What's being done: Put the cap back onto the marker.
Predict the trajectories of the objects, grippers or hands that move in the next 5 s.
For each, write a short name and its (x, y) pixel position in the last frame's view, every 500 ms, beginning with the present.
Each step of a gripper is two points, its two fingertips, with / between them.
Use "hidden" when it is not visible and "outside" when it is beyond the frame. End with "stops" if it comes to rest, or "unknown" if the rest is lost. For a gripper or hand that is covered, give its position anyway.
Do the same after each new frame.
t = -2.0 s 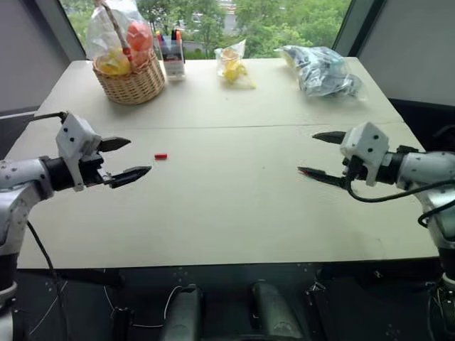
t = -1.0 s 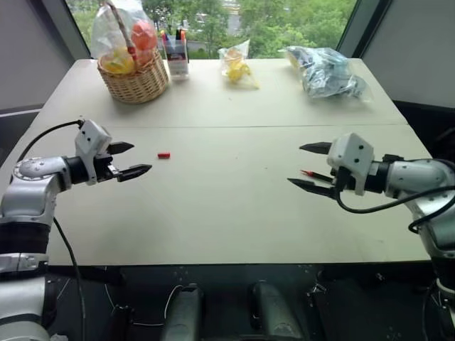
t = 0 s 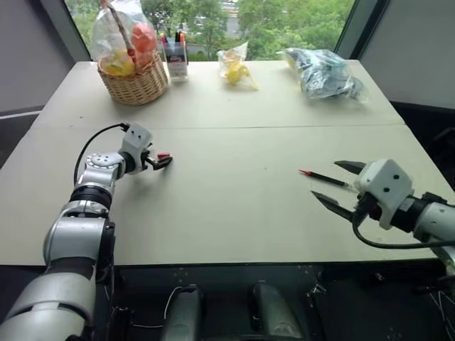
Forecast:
red marker cap: (163, 156) (167, 157) (175, 157) (180, 158) (184, 158) (193, 160) (208, 173) (204, 181) (196, 181) (188, 181) (183, 178)
black marker with red tip: (329, 180) (332, 183) (336, 185) (337, 185) (339, 186) (341, 187) (341, 187) (337, 184) (334, 182) stops
left gripper: (153, 144)/(173, 158) (161, 151)/(180, 164) (173, 153)/(184, 163) (178, 156)/(189, 166) (181, 156)/(193, 167) (189, 159)/(193, 163) (205, 172)/(209, 177) (202, 179)/(204, 184) (194, 179)/(196, 185) (185, 179)/(188, 185) (181, 175)/(183, 182)
right gripper: (333, 163)/(311, 190) (333, 157)/(312, 186) (338, 155)/(316, 185) (337, 157)/(317, 188) (336, 158)/(317, 189) (336, 158)/(317, 189) (332, 157)/(312, 187) (322, 156)/(302, 182) (327, 158)/(311, 181) (333, 164)/(320, 183) (332, 168)/(318, 183)

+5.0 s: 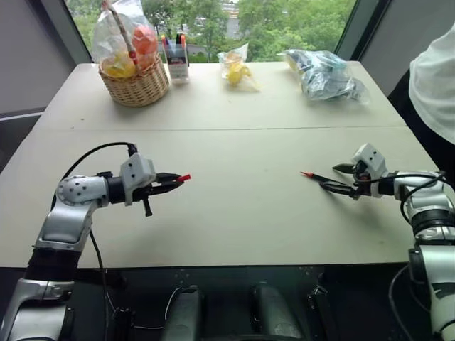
red marker cap: (183, 178) (184, 173) (191, 169) (200, 169) (209, 171) (215, 172) (217, 170) (218, 171) (218, 174) stops
black marker with red tip: (331, 182) (329, 185) (324, 183) (298, 178) (276, 172) (262, 169) (260, 169) (258, 170) (256, 172) (253, 173) (249, 174)
left gripper: (181, 175)/(183, 182) (183, 170)/(185, 177) (188, 166)/(191, 173) (199, 166)/(200, 173) (208, 168)/(209, 174) (214, 169)/(214, 175) (216, 166)/(216, 173) (217, 168)/(218, 174) (217, 170)/(218, 177) stops
right gripper: (332, 168)/(318, 183) (323, 180)/(320, 185) (317, 178)/(314, 183) (290, 173)/(288, 179) (266, 168)/(265, 174) (251, 166)/(251, 171) (250, 166)/(250, 172) (248, 168)/(248, 173) (246, 169)/(246, 175) (244, 170)/(244, 175) (239, 171)/(240, 176)

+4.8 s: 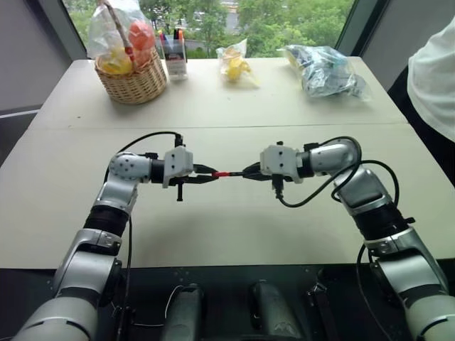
red marker cap: (219, 174) (215, 175) (213, 175) (211, 174) (219, 171) (232, 166) (275, 144) (340, 136) (359, 151) (351, 160) (345, 161)
black marker with red tip: (251, 173) (245, 174) (243, 173) (241, 172) (248, 169) (261, 165) (299, 153) (355, 157) (370, 174) (361, 183) (354, 185)
left gripper: (218, 171)/(219, 178) (213, 173)/(214, 179) (212, 172)/(212, 178) (211, 171)/(211, 178) (207, 168)/(209, 182) (202, 162)/(206, 189) (204, 155)/(213, 184) (214, 150)/(225, 177) (221, 152)/(231, 179) (221, 154)/(230, 181) (224, 156)/(232, 184)
right gripper: (242, 170)/(242, 176) (236, 172)/(237, 177) (234, 171)/(234, 176) (232, 170)/(232, 175) (239, 167)/(239, 172) (251, 163)/(252, 168) (293, 148)/(291, 153) (353, 148)/(348, 151) (369, 165)/(364, 167) (360, 174)/(354, 176) (374, 171)/(350, 176)

